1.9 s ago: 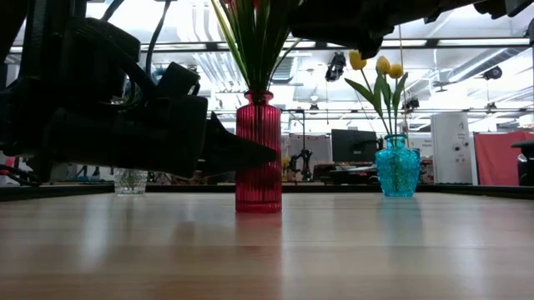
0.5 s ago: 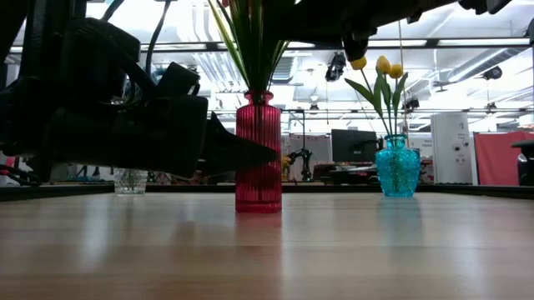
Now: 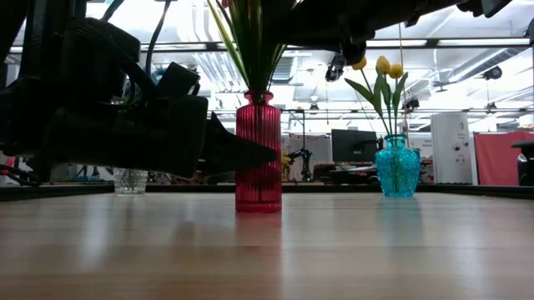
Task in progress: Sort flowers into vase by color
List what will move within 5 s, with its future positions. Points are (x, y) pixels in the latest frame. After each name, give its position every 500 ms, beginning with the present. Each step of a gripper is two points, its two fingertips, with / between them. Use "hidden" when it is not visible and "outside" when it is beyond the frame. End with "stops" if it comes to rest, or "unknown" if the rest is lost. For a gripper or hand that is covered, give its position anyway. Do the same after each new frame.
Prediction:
red flower bouquet: (255, 40) (255, 41) (255, 41) (255, 41) (255, 41) (254, 41) (253, 42) (252, 45) (251, 48) stops
robot's right gripper: (276, 36)/(277, 38) (275, 44)/(277, 46) (274, 37)/(279, 45) (276, 6)/(284, 23) (278, 9)/(281, 15) (278, 12)/(278, 13) (275, 15)/(276, 16) (265, 38)/(266, 39) (259, 49)/(259, 50) (258, 44)/(263, 51) (265, 30)/(272, 41)

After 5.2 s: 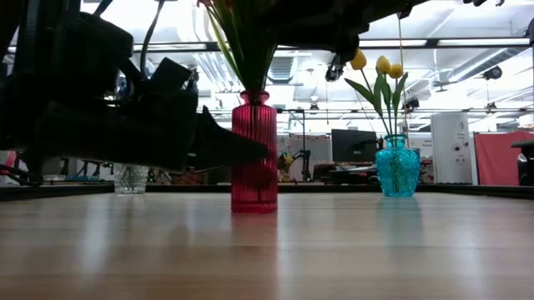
robot's left gripper: (254, 153)/(265, 148) (248, 142)/(258, 136) (241, 133)/(249, 124) (221, 122)/(226, 113) (179, 52)/(170, 29) outside outside outside outside (78, 39)/(78, 39) (86, 54)/(86, 54)
robot's right gripper: (266, 27)/(273, 39) (274, 28)/(282, 42) (288, 30)/(294, 44) (319, 19)/(321, 35) (331, 8)/(329, 21) outside/(328, 0) outside outside outside outside (435, 21)/(427, 29)

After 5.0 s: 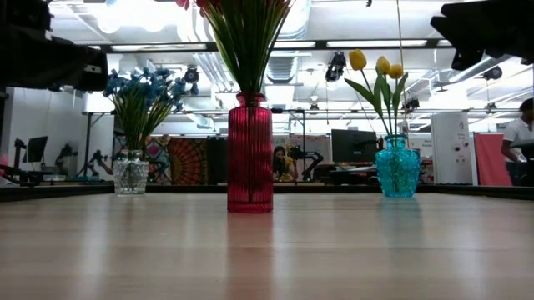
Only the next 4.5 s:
robot's left gripper: (86, 54)/(86, 54) (98, 71)/(98, 71) (98, 80)/(98, 80) (98, 87)/(98, 87) stops
robot's right gripper: (435, 21)/(427, 29) (433, 36)/(424, 45) stops

